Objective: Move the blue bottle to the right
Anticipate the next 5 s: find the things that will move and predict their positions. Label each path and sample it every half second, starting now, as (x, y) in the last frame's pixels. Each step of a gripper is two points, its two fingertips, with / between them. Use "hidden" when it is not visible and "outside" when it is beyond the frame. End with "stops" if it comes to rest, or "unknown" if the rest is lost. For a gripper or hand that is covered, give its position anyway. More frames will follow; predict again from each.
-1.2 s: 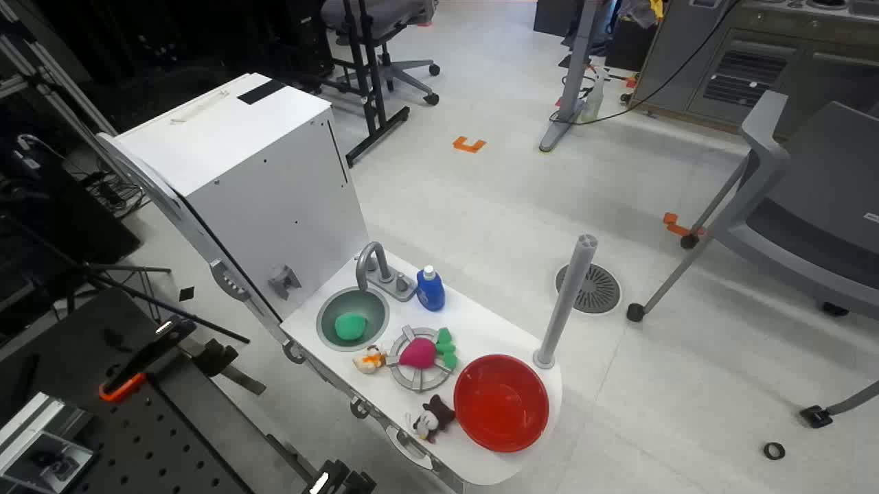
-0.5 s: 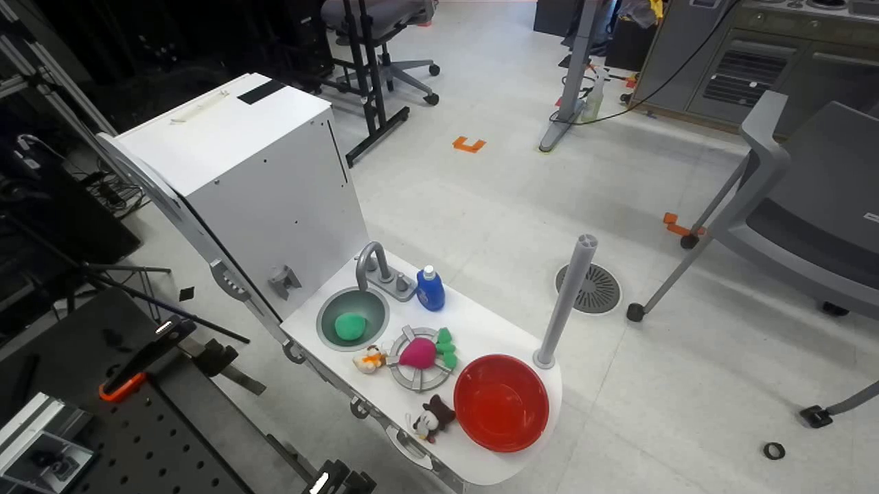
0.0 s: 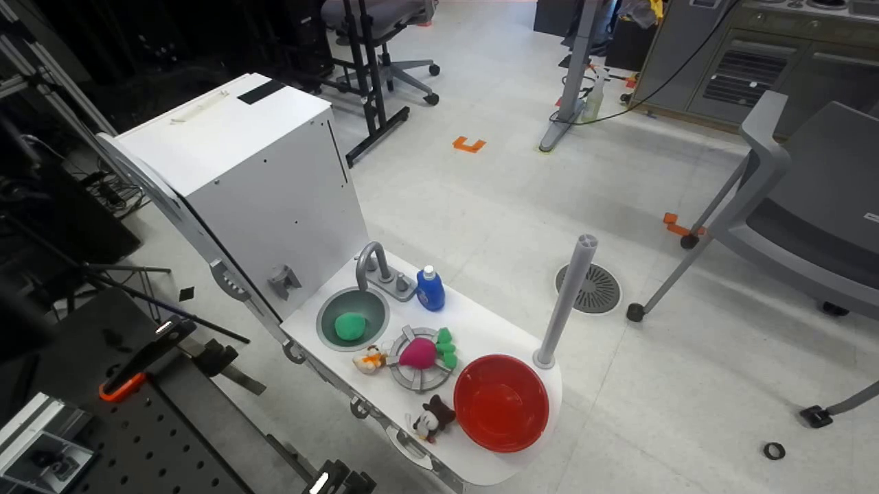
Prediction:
gripper: outside (301, 297)/(259, 233) (407, 305)/(369, 269) (449, 306)/(417, 276) (450, 308)/(418, 278) (446, 309)/(416, 280) (436, 284)/(415, 256) (425, 294)/(408, 268) (433, 286)/(418, 261) (440, 290)/(429, 264) (436, 294)/(429, 269)

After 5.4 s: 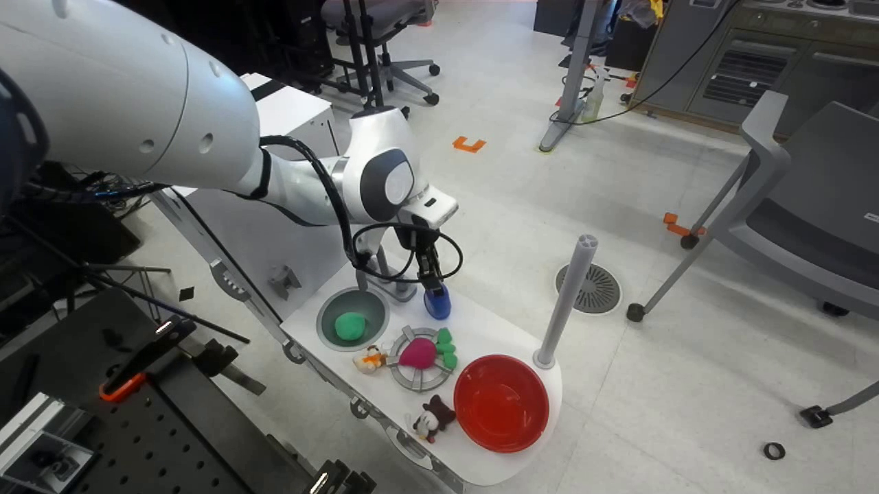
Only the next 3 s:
blue bottle: (435, 299) (453, 326) (463, 333) (470, 340) (468, 346) stops
gripper: (441, 295)/(439, 282) (443, 307)/(444, 300) (454, 313)/(456, 305) (465, 321)/(468, 313) (469, 331)/(473, 323) (464, 359)/(477, 339) (472, 352)/(488, 320)

